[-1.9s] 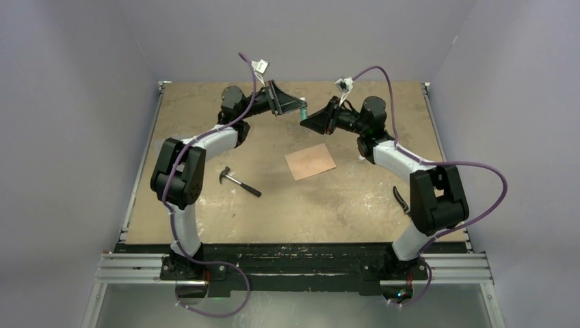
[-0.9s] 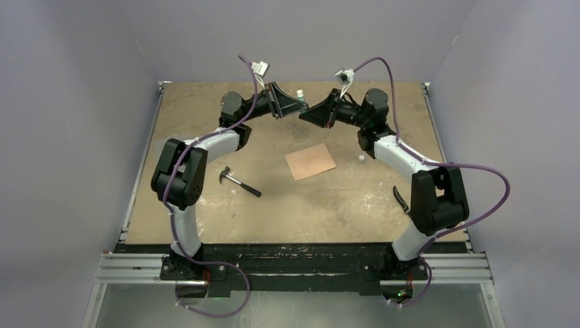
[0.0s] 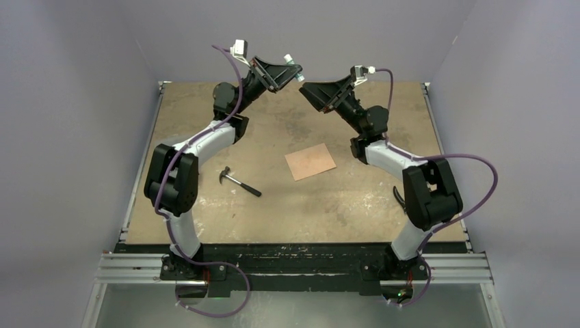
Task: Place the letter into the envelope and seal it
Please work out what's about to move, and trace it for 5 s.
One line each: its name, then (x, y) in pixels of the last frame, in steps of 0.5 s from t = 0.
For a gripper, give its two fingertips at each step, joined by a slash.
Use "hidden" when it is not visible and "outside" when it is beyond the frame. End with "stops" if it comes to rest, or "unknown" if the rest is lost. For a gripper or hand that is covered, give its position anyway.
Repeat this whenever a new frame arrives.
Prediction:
robot's left gripper: (300, 66)/(300, 66) (298, 65)/(297, 63) (296, 67)/(295, 66) (297, 79)/(298, 76) (301, 79)/(302, 77) (301, 73)/(302, 71) (301, 74)/(302, 72) (296, 81)/(297, 79) (294, 91)/(296, 88) (300, 80)/(301, 78) (301, 76)/(302, 74)
robot's right gripper: (304, 84)/(300, 88) (299, 76)/(296, 79) (294, 76)/(295, 77) (299, 85)/(302, 83) (314, 76)/(328, 75) (307, 83)/(308, 87) (303, 83)/(302, 86) (297, 89)/(297, 89) (293, 98)/(305, 89) (304, 82)/(312, 85) (302, 86)/(303, 89)

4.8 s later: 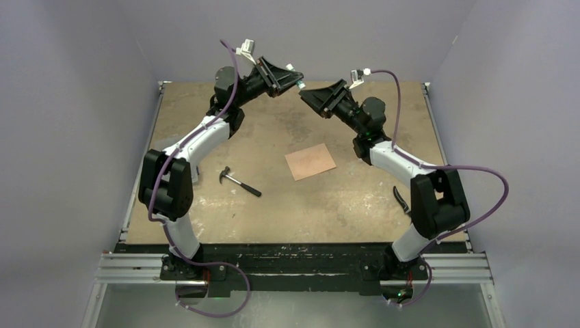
robot's left gripper: (301, 77)/(302, 75) (301, 76)/(302, 74) (301, 77)/(301, 75) (295, 80)/(297, 78) (293, 87)/(295, 85) (300, 86)/(301, 86) (297, 81)/(297, 82) (297, 81)/(296, 83) (296, 78)/(295, 80) (296, 77)/(296, 78) (295, 68)/(296, 66)
robot's right gripper: (301, 92)/(302, 95) (303, 85)/(303, 88) (301, 87)/(301, 90) (296, 91)/(296, 91) (293, 94)/(304, 89) (309, 89)/(316, 87) (309, 100)/(309, 96) (303, 92)/(300, 90) (298, 86)/(298, 86) (294, 88)/(294, 88) (293, 76)/(294, 75)

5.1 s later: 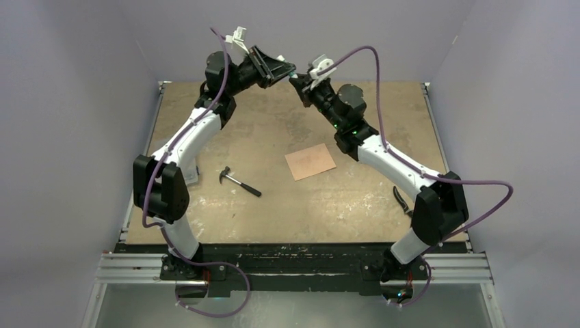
green and white glue stick: (287, 67) (292, 77) (297, 80) (296, 81) (298, 79) (302, 92) (296, 101) (291, 106) (291, 108) (288, 103) (287, 97)
robot's left gripper: (294, 69)/(295, 67) (298, 81)/(299, 79) (302, 79)/(303, 80) (302, 82)/(303, 84) (304, 80)/(305, 82) (307, 90)/(308, 93) (291, 104)/(292, 108) (295, 106)/(295, 110) (296, 107)/(296, 112) (295, 105)/(295, 109) (292, 101)/(292, 104)
robot's right gripper: (293, 76)/(294, 75) (288, 88)/(305, 75) (303, 92)/(313, 80) (298, 97)/(306, 88) (292, 98)/(294, 95) (288, 107)/(293, 101) (300, 112)/(307, 99) (292, 101)/(300, 87) (287, 102)/(291, 92) (285, 96)/(287, 93) (281, 92)/(282, 91)

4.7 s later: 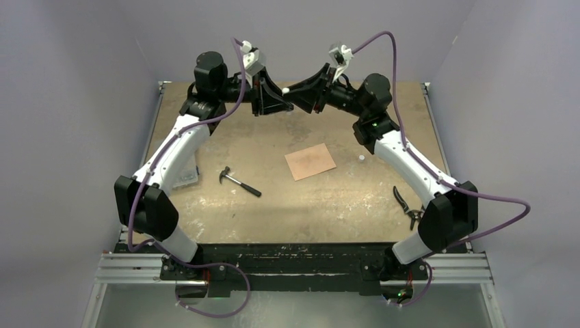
green and white glue stick: (287, 101) (287, 95) (289, 93) hidden hidden (291, 90) (291, 88) (288, 93) (280, 102) (279, 108) (280, 108)
robot's left gripper: (294, 102)/(294, 106) (292, 98)/(293, 102) (294, 91)/(295, 95) (296, 97)/(298, 101) (295, 94)/(297, 97) (293, 92)/(298, 98) (296, 91)/(298, 94) (295, 96)/(297, 97) (277, 112)/(281, 113) (277, 117)/(281, 118) (279, 117)/(282, 118)
robot's right gripper: (283, 95)/(285, 90) (282, 89)/(282, 88) (289, 79)/(289, 79) (282, 75)/(291, 71) (285, 84)/(288, 83) (288, 78)/(291, 79) (289, 75)/(291, 76) (286, 80)/(297, 85) (334, 102)/(353, 111) (355, 155)/(369, 160) (357, 154)/(367, 157)

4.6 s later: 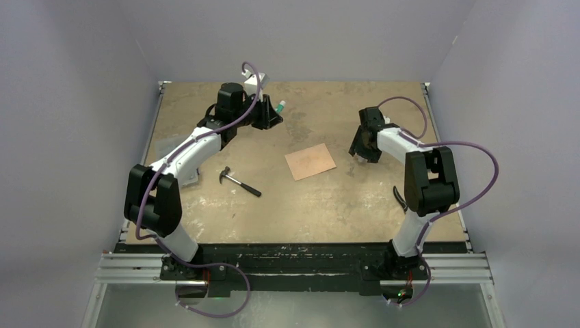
green and white glue stick: (279, 109) (280, 108) (281, 108) (283, 109) (294, 111) (297, 106) (298, 102) (298, 102) (299, 103) (298, 108) (298, 114)
small white cap: (362, 158) (361, 158) (361, 159) (357, 154) (322, 113) (313, 107) (310, 103) (308, 104) (310, 104) (308, 101) (304, 104)
robot's left gripper: (278, 118)/(281, 119) (279, 117)/(283, 118) (280, 117)/(283, 118) (281, 118)/(284, 119) (292, 120)/(293, 122) (297, 114)/(298, 116) (299, 111)/(300, 114) (299, 111)/(300, 113) (299, 111)/(300, 114) (299, 116)/(300, 119) (299, 122)/(300, 125)
robot's right gripper: (355, 155)/(368, 160) (358, 154)/(367, 157) (358, 156)/(367, 159) (357, 151)/(361, 153) (321, 108)/(324, 109) (313, 103)/(314, 104) (309, 99)/(310, 100) (308, 101)/(308, 103) (310, 99)/(310, 100) (310, 97)/(311, 98) (302, 101)/(303, 101)

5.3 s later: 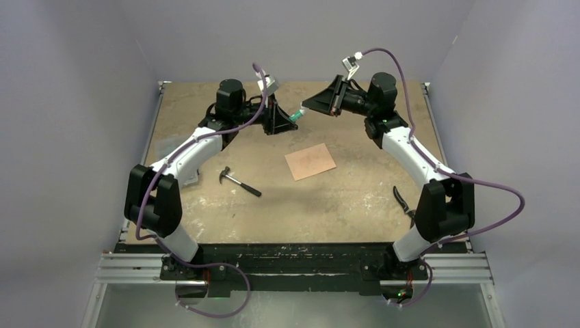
green and white glue stick: (296, 116) (295, 115) (294, 114) (294, 122) (294, 127) (295, 129) (297, 126) (299, 124) (297, 126) (299, 126) (301, 120)
small white cap: (303, 108) (302, 108) (301, 109) (301, 118) (300, 123) (300, 125) (303, 122) (305, 120) (303, 123) (303, 123) (305, 117)
robot's left gripper: (296, 123)/(297, 125) (295, 117)/(297, 120) (296, 118)/(297, 121) (292, 130)/(293, 133) (296, 132)/(297, 135) (296, 134)/(297, 138) (299, 127)/(300, 132) (298, 127)/(299, 132) (298, 129)/(299, 133) (301, 129)/(302, 133) (303, 124)/(304, 128)
robot's right gripper: (303, 103)/(304, 104) (306, 103)/(308, 104) (303, 101)/(304, 102) (301, 120)/(303, 120) (301, 121)/(302, 121) (299, 127)/(300, 126) (301, 113)/(311, 114) (304, 115)/(308, 116) (303, 120)/(303, 120) stops

